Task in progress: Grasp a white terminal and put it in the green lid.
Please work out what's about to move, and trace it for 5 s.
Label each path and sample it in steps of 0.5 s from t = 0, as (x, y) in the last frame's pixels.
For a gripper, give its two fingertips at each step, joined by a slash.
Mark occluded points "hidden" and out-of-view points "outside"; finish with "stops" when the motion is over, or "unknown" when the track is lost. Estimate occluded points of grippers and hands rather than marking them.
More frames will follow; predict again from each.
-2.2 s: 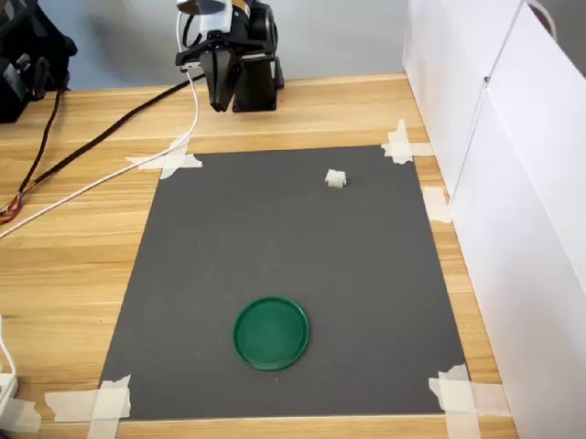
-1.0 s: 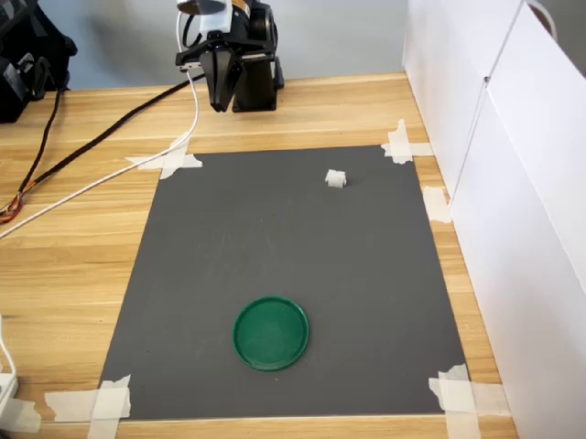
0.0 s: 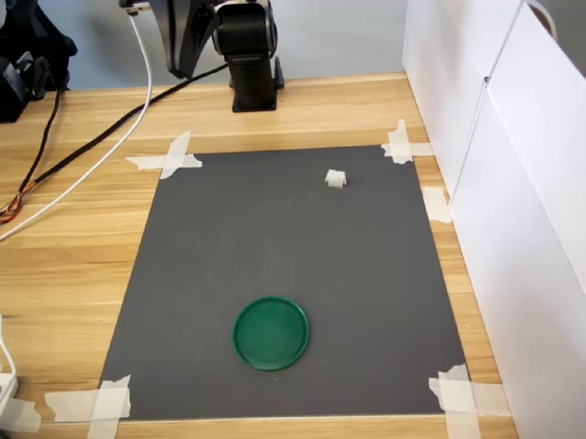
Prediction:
gripper: (180, 76)/(180, 76) (221, 108)/(221, 108) (344, 84)/(344, 84) (337, 87)/(337, 87) (321, 105)/(321, 105) (335, 103)/(334, 107) (348, 100)/(332, 130) (345, 98)/(336, 131) (334, 127)/(327, 158) (339, 143)/(330, 176) (344, 150)/(335, 183)

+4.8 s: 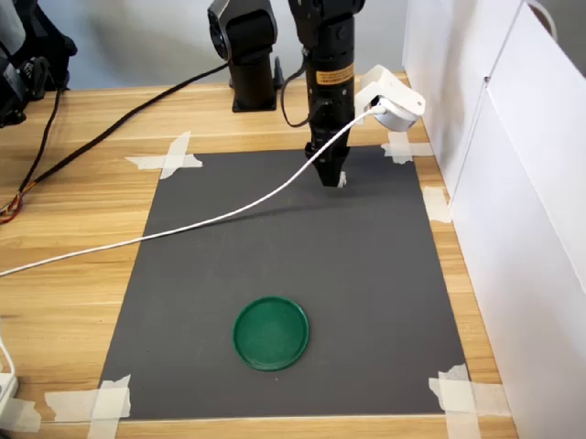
white terminal: (336, 178) (336, 178) (336, 178) (336, 178) (336, 178) (344, 176) (325, 204) (259, 285) (266, 317) (265, 327) (265, 327)
gripper: (338, 151)/(331, 184) (345, 155)/(335, 189) (342, 162)/(334, 195) (341, 170)/(336, 186) (339, 171)/(334, 187) (340, 174)/(338, 180) (325, 201)/(320, 208) (258, 279)/(251, 287) (266, 312)/(258, 321) (283, 303)/(249, 338) (287, 258)/(245, 282)

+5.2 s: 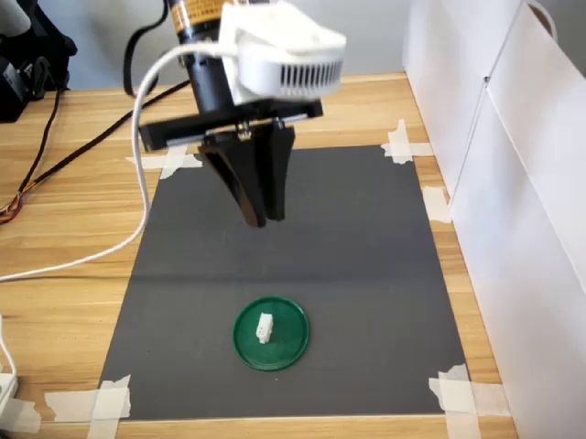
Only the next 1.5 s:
gripper: (276, 221)/(256, 229) (232, 17)/(231, 17) (226, 68)/(226, 68) (243, 110)/(243, 110)

